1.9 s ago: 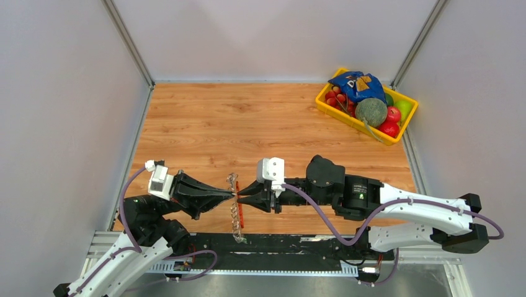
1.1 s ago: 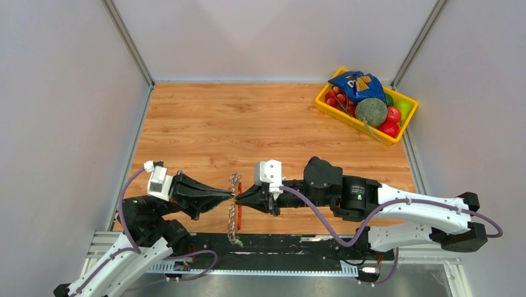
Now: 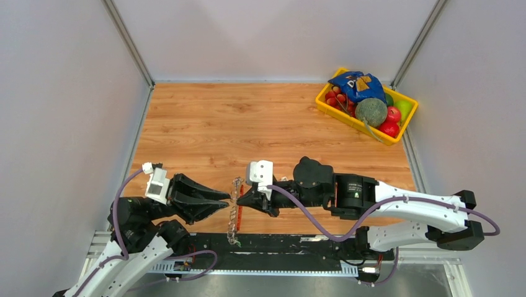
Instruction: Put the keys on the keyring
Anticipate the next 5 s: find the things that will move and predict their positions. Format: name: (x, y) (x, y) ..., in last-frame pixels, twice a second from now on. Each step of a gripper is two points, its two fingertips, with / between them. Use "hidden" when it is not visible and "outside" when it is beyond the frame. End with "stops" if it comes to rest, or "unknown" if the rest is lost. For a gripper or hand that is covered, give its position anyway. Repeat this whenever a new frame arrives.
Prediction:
metal keyring holder with red handle: (236, 209) (239, 217) (236, 221) (231, 222) (230, 222) (231, 221) (232, 220) (233, 219) (228, 216) (221, 212) (214, 209)
robot's left gripper: (229, 194)/(228, 201) (230, 195)/(230, 207) (232, 202)/(231, 213) (229, 203)/(229, 214) (230, 203)/(229, 214) (230, 206)/(230, 211) (231, 207)/(231, 209) (231, 207)/(231, 207) (220, 202)/(220, 202) (211, 196)/(211, 196) (206, 194)/(206, 194)
robot's right gripper: (237, 202)/(237, 202) (241, 210)/(241, 210) (237, 213)/(237, 213) (236, 213)/(236, 213) (235, 212)/(235, 212) (232, 212)/(232, 212) (232, 212)/(232, 212) (233, 211)/(233, 211) (241, 209)/(242, 191) (229, 217)/(229, 200) (222, 205)/(223, 195)

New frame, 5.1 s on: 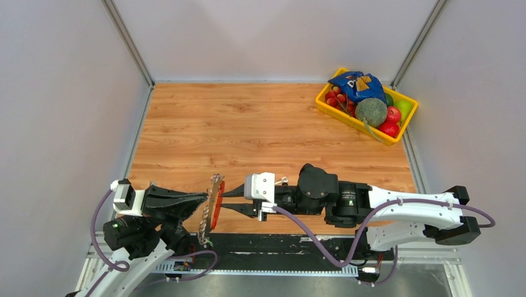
metal keyring holder with red handle: (212, 208) (211, 209) (210, 210) (209, 210) (208, 210) (210, 210) (224, 214) (241, 222) (244, 222) (251, 214) (266, 195)
robot's left gripper: (205, 194)/(205, 194) (202, 195)/(202, 195) (201, 195)/(201, 195) (201, 195)/(201, 195) (201, 195)/(201, 195) (201, 198)/(201, 198) (212, 188)/(212, 198) (218, 187)/(218, 200) (224, 187)/(224, 199) (224, 184)/(226, 195) (233, 176)/(236, 185)
robot's right gripper: (220, 204)/(220, 195) (213, 202)/(213, 194) (210, 202)/(210, 194) (208, 203)/(208, 197) (205, 202)/(206, 198) (206, 201)/(206, 201) (223, 206)/(223, 206) (241, 219)/(241, 219) (245, 218)/(245, 218) (250, 211)/(250, 211) (268, 189)/(268, 189)

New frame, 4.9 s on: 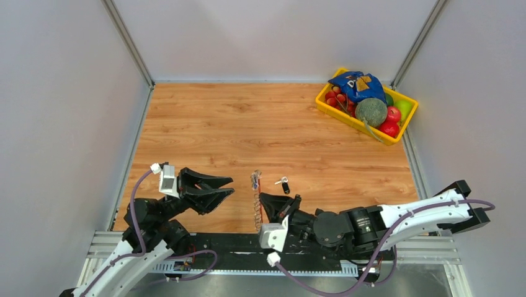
metal keyring holder with red handle: (258, 200) (296, 176) (301, 166) (312, 162) (316, 161) (321, 159) (322, 160) (323, 160) stops
robot's left gripper: (231, 178)/(233, 187) (246, 171)/(253, 179) (258, 179)/(267, 182) (271, 174)/(280, 175) (278, 175)/(286, 176) (279, 178)/(287, 179) (280, 178)/(287, 179) (281, 176)/(287, 177) (283, 179)/(288, 180) stops
robot's right gripper: (260, 196)/(260, 196) (301, 169)/(301, 169) (311, 156)/(311, 156) (325, 152)/(325, 152) (332, 152)/(332, 152) stops

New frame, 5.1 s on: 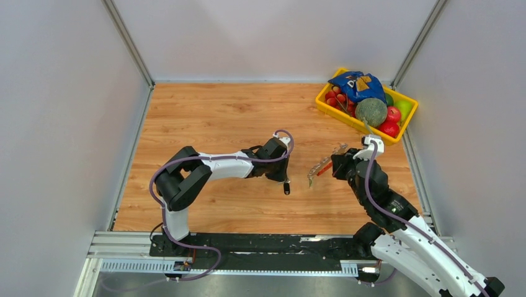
metal keyring holder with red handle: (326, 162) (322, 163) (314, 163) (301, 178) (289, 194) (282, 203) (280, 204) (277, 201) stops
key with black tag: (286, 186) (283, 183) (277, 177) (269, 172) (269, 179) (269, 187) (267, 193) stops
robot's left gripper: (287, 179)/(287, 179) (287, 174)/(287, 174) (280, 171)/(280, 171) (269, 164)/(269, 164) (267, 171)/(267, 171) (269, 184)/(269, 184) (268, 190)/(268, 190) (263, 190)/(263, 190) (267, 190)/(267, 190) stops
robot's right gripper: (333, 156)/(333, 156) (331, 156)/(331, 156) (321, 153)/(321, 153) (307, 168)/(307, 168) (291, 185)/(291, 185) (281, 195)/(281, 195) (279, 195)/(279, 195) (280, 189)/(280, 189) (278, 190)/(278, 190) (275, 195)/(275, 195) (274, 193)/(274, 193)

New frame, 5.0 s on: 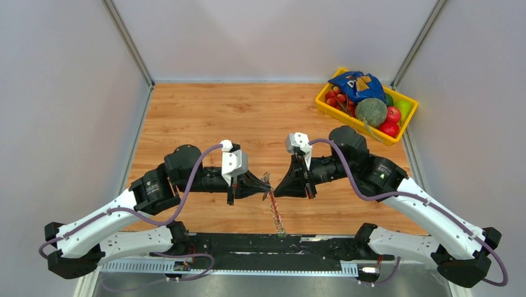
metal keyring holder with red handle: (274, 203) (275, 201) (279, 196) (279, 194) stops
key with black tag: (265, 194) (268, 192) (271, 191) (271, 189) (271, 187) (272, 183) (275, 179) (275, 178) stops
robot's left gripper: (270, 189)/(270, 189) (268, 188)/(268, 188) (269, 187)/(269, 187) (270, 187)/(270, 187) (270, 184)/(270, 184) (268, 176)/(268, 177) (266, 169)/(267, 171) (271, 176)/(272, 186) (275, 178)/(276, 187) (276, 183)/(276, 184) (277, 184)/(277, 184)
robot's right gripper: (274, 193)/(274, 193) (276, 189)/(276, 189) (278, 181)/(278, 181) (278, 177)/(278, 177) (279, 176)/(279, 176) (278, 174)/(278, 174) (278, 174)/(278, 174) (279, 175)/(279, 175) (280, 180)/(280, 180) stops

